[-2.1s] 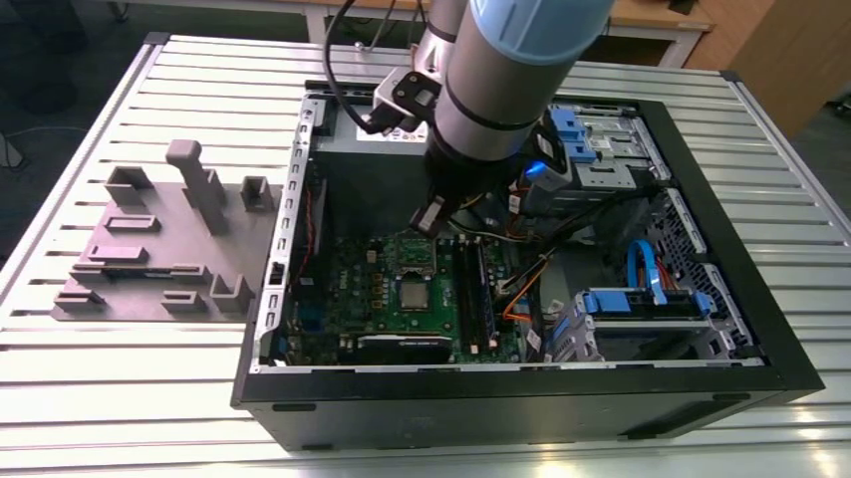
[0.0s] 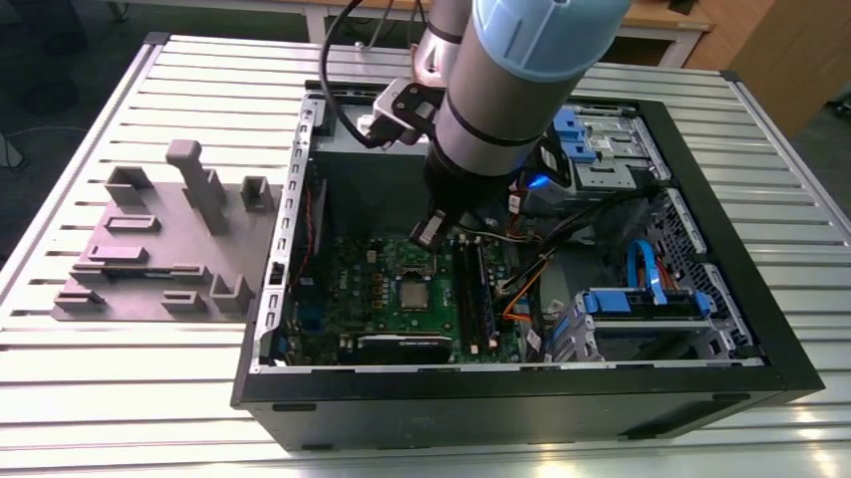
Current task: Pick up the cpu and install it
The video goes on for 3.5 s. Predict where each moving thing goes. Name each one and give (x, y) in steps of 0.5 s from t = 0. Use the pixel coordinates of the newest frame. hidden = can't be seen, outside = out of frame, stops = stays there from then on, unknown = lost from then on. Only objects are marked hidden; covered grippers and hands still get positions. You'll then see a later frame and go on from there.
metal CPU socket load plate: (414, 260) (414, 262) (414, 264) (414, 266) (414, 273) (414, 281) (414, 288) (414, 296)

